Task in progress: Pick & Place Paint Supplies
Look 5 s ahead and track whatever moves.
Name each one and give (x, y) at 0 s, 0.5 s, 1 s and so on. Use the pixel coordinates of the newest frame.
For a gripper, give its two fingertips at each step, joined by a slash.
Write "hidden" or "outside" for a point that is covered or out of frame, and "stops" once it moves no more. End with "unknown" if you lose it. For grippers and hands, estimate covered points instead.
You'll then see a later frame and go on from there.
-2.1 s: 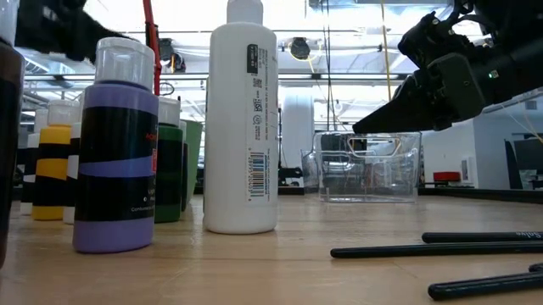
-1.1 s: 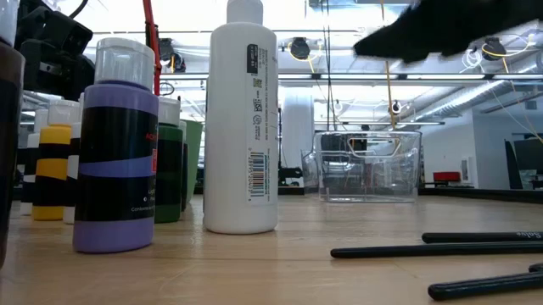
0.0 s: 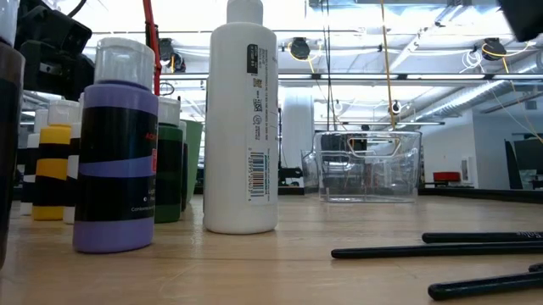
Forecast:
fan-tipped black paintbrush: (509, 284) (509, 284) (522, 291) hidden (488, 4) hidden hidden hidden hidden hidden hidden
long black paintbrush with gold ferrule: (475, 249) (475, 249) (475, 249) (473, 248) (463, 245) (458, 243) stops
short black brush with silver ferrule: (505, 237) (505, 237) (505, 237) (519, 236) (512, 236) (508, 236) stops
robot's left gripper: (139, 88)/(139, 88) (139, 88)/(139, 88) (139, 88)/(139, 88) (139, 88)/(138, 87) (139, 87)/(138, 87) (141, 80)/(139, 79) (137, 77)/(136, 77) (135, 16)/(134, 16) (189, 20)/(180, 32) outside outside

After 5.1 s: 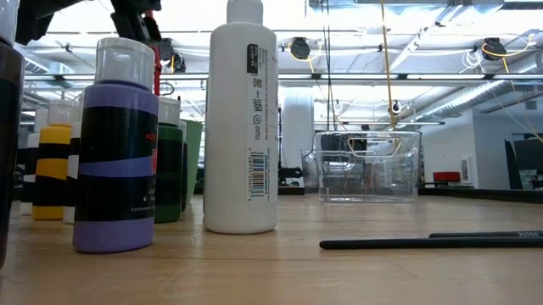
fan-tipped black paintbrush: hidden hidden hidden hidden hidden hidden hidden (178, 6) (167, 15) (178, 37) (176, 71)
robot's left gripper: outside outside outside outside outside outside outside outside outside (194, 8)/(194, 8) (189, 49)/(189, 49)
robot's right gripper: outside outside outside outside outside outside outside (339, 20)/(335, 23) (369, 73)/(364, 74) (371, 72)/(366, 73) (373, 78)/(368, 80)

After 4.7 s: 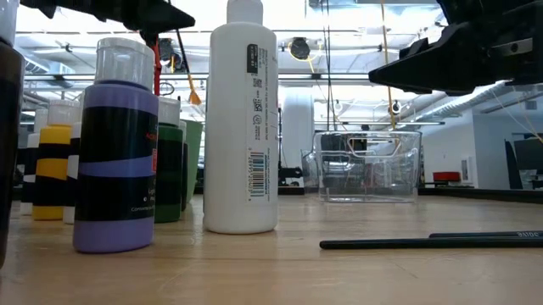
fan-tipped black paintbrush: (182, 51) (171, 85) (177, 109) (183, 134) (188, 150) (190, 152) hidden hidden hidden hidden hidden
robot's left gripper: (195, 22)/(195, 22) (190, 64)/(190, 64) (186, 99)/(186, 99) (197, 120)/(197, 120) (202, 125)/(202, 125) (209, 104)/(207, 100) (151, 31)/(147, 24) (151, 95)/(151, 95) (142, 99)/(142, 99) (142, 96)/(141, 95) (143, 93)/(142, 92)
robot's right gripper: (371, 72)/(367, 74) (373, 86)/(368, 88) (371, 87)/(366, 89) (371, 87)/(366, 89) (371, 87)/(366, 89) (371, 87)/(366, 89) (371, 87)/(366, 89) (371, 88)/(366, 89) (365, 87)/(361, 88) outside/(347, 3) outside

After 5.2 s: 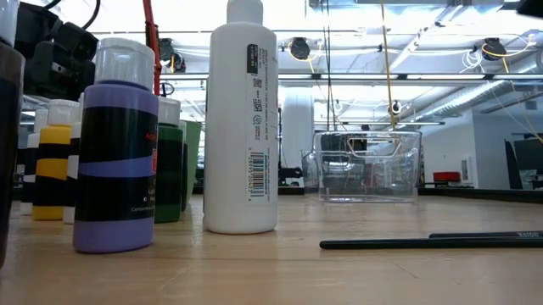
long black paintbrush with gold ferrule: (458, 243) (458, 243) (458, 243) (452, 241) (436, 236) (420, 230) (423, 229) (431, 231) stops
short black brush with silver ferrule: (507, 236) (507, 236) (507, 236) (494, 233) (462, 226) (429, 219) (406, 214) (395, 213) stops
robot's left gripper: (143, 93)/(142, 93) (143, 93)/(142, 93) (143, 94)/(142, 93) (143, 96)/(142, 95) (143, 96)/(142, 95) (143, 95)/(142, 94) (119, 51)/(116, 50) outside outside outside outside
robot's right gripper: outside outside outside outside outside outside outside (242, 39)/(242, 39) (239, 36)/(239, 36) (240, 50)/(240, 50) (241, 58)/(241, 58)

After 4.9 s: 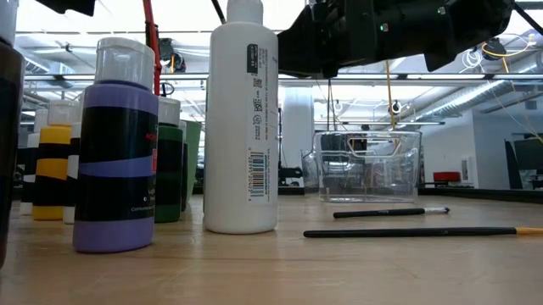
black paintbrush with brown bristles: (218, 10) (218, 8) (219, 7) (203, 5) (177, 5) (168, 25) (169, 63) (165, 100) (165, 131) (174, 140) (176, 144)
tall white paint bottle: (242, 119) (242, 119) (242, 119) (242, 119) (242, 119) (250, 114) (259, 110) stops
robot's left gripper: outside outside outside outside outside outside (186, 30)/(186, 30) (176, 67)/(176, 67) (174, 73)/(174, 73) (180, 92)/(180, 92) (182, 90)/(182, 89)
robot's right gripper: (241, 58)/(241, 58) (241, 53)/(241, 53) (240, 51)/(240, 51) (240, 52)/(240, 52) (243, 39)/(243, 39) (266, 25)/(265, 25) (254, 15)/(253, 16) outside (296, 2)/(295, 3) (346, 68)/(345, 68) (338, 84)/(337, 84)

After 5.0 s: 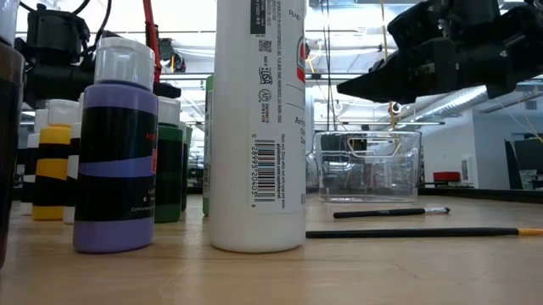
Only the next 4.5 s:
long black paintbrush with gold ferrule: (434, 232) (434, 232) (434, 232) (434, 232) (434, 232) (434, 232) (438, 231) (441, 198) (376, 44) (320, 11)
robot's left gripper: (182, 90)/(182, 89) (175, 40)/(170, 35) (153, 64)/(152, 64) (153, 55)/(152, 54) (153, 55)/(152, 54) (153, 59)/(152, 59) (153, 60)/(152, 60) (153, 60)/(152, 60) (154, 60)/(153, 60) (159, 14)/(157, 14)
robot's right gripper: (338, 84)/(337, 84) (345, 95)/(345, 95) (373, 109)/(373, 110) (515, 133)/(508, 137) outside/(520, 215) outside/(506, 197) (539, 255)/(522, 249) (535, 203)/(534, 202) (409, 43)/(409, 43) (326, 19)/(326, 19)

